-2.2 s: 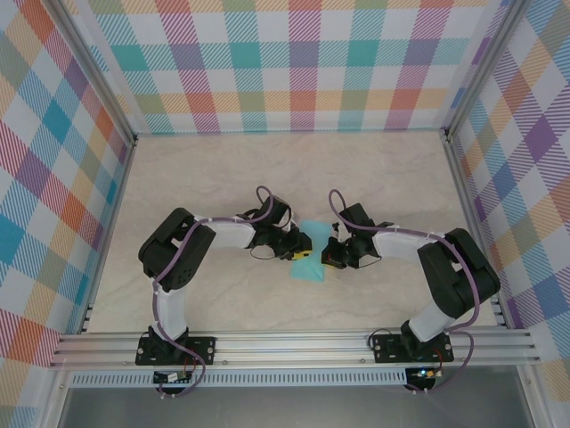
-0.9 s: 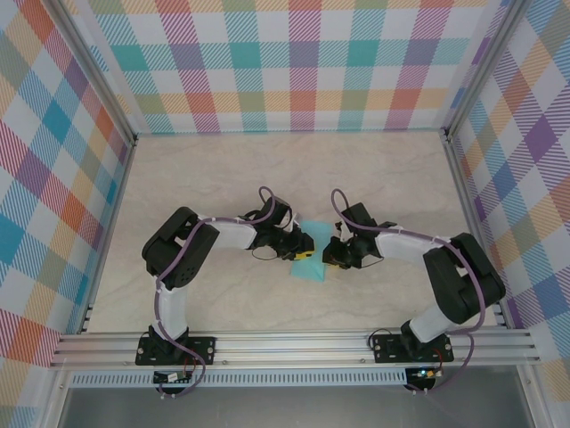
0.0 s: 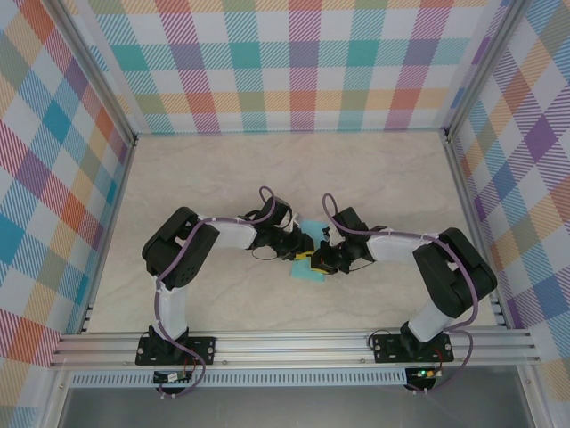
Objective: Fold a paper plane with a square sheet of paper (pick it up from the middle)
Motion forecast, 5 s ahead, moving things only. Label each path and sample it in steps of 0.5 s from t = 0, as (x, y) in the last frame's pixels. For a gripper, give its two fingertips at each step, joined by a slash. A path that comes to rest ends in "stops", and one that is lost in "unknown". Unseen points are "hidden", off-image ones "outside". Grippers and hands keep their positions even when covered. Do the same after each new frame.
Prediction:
robot's right gripper: (311, 268)/(312, 268) (315, 270)/(316, 271) (315, 273)/(317, 274) (316, 277)/(319, 278) (318, 280)/(320, 281) (319, 280)/(321, 281) (314, 269)/(315, 270) (316, 274)/(316, 274) (321, 280)/(321, 280) stops

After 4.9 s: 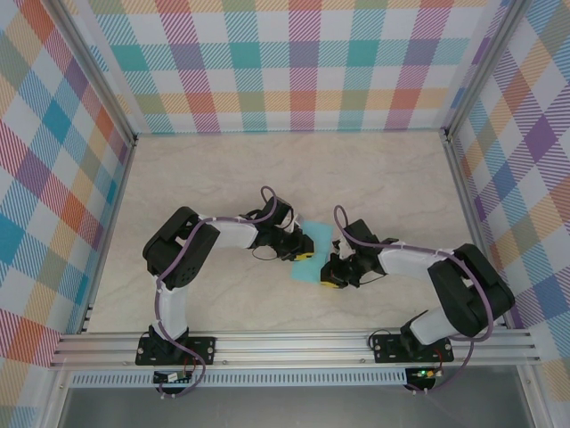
robot's left gripper: (311, 256)/(315, 254) (311, 256)/(315, 254) (312, 252)/(315, 250) (313, 261)/(313, 261) (313, 265)/(313, 265) (311, 263)/(312, 263) (305, 255)/(306, 255) (297, 247)/(298, 247) (291, 241)/(293, 240) (307, 251)/(308, 250) (304, 255)/(305, 255)
robot's right gripper: (320, 282)/(321, 283) (315, 276)/(316, 277) (315, 276)/(315, 276) (315, 276)/(315, 276) (315, 276)/(315, 276) (315, 276)/(315, 276) (315, 276)/(315, 276) (315, 276)/(315, 276) (315, 276)/(315, 276) (315, 276)/(315, 276) (310, 266)/(311, 266)

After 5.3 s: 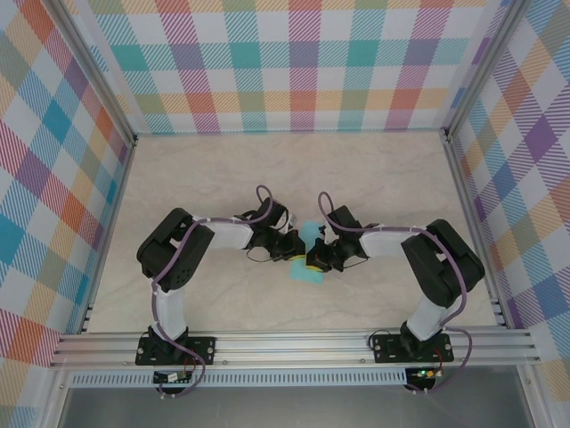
robot's right gripper: (306, 266)/(307, 267) (310, 273)/(311, 273) (315, 281)/(317, 282) (320, 282)/(324, 284) (319, 262)/(327, 266) (320, 263)/(326, 267) (321, 264)/(326, 267) (318, 262)/(323, 265) (318, 261)/(325, 266) (315, 262)/(322, 267) (314, 260)/(318, 263)

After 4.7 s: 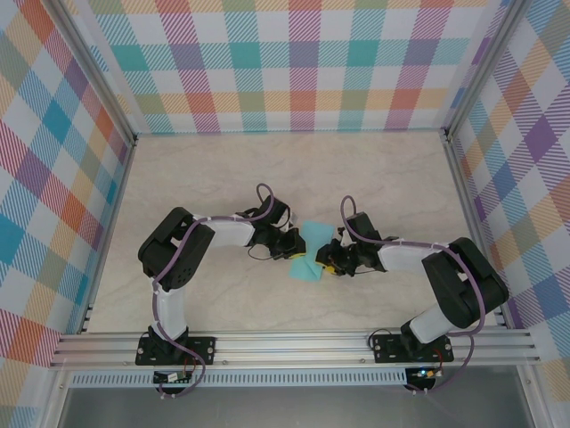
light blue sheet of paper: (312, 251) (311, 251) (319, 242) (341, 229) (343, 237) (320, 248) (317, 249) stops
robot's left gripper: (303, 253)/(305, 253) (303, 253)/(305, 252) (298, 238)/(303, 236) (243, 227)/(253, 223) (218, 230)/(229, 224) (221, 233)/(233, 226) (258, 242)/(267, 237) (267, 241)/(276, 237) (276, 240)/(283, 237) (300, 243)/(304, 242) (300, 247)/(304, 246)
robot's right gripper: (315, 262)/(321, 266) (315, 261)/(318, 263) (317, 261)/(317, 261) (345, 229)/(345, 229) (339, 251)/(339, 251) (295, 255)/(308, 254) (309, 255)/(312, 256) (306, 266)/(309, 267) (303, 261)/(307, 263) (325, 258)/(331, 262) (325, 261)/(332, 265)

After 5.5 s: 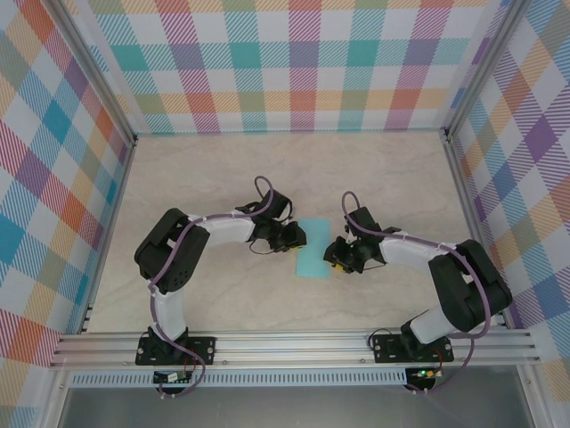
robot's left gripper: (302, 246)/(306, 245) (301, 249)/(305, 248) (301, 249)/(305, 248) (301, 249)/(305, 248) (301, 249)/(304, 248) (301, 249)/(304, 248) (301, 249)/(304, 248) (296, 249)/(304, 248) (309, 271)/(322, 281) (309, 267)/(322, 280) (314, 267)/(316, 268)
robot's right gripper: (326, 260)/(333, 264) (323, 257)/(330, 261) (325, 255)/(332, 259) (322, 256)/(329, 260) (323, 253)/(331, 258) (320, 250)/(327, 254) stops

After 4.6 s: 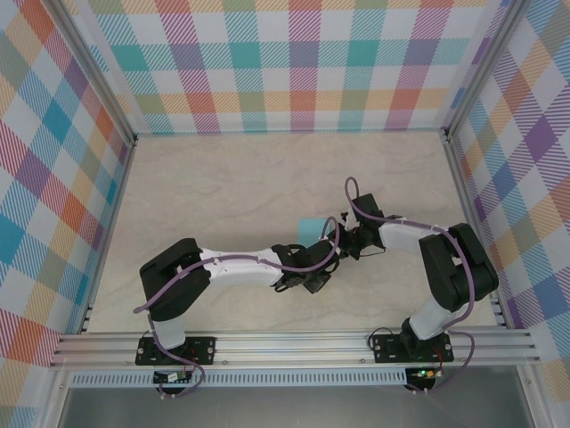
robot's left gripper: (309, 266)/(321, 277) (316, 267)/(316, 267) (314, 264)/(314, 264) (314, 262)/(314, 262) (309, 258)/(309, 258) (306, 255)/(307, 255) (303, 256)/(303, 256) stops
robot's right gripper: (322, 249)/(324, 250) (324, 250)/(326, 252) (328, 239)/(331, 241) (319, 229)/(320, 230) (317, 232)/(319, 232) (317, 232)/(319, 233) (317, 232)/(319, 233) (317, 232)/(319, 233) (317, 232)/(319, 233) (317, 232)/(319, 233) (324, 231)/(325, 232)

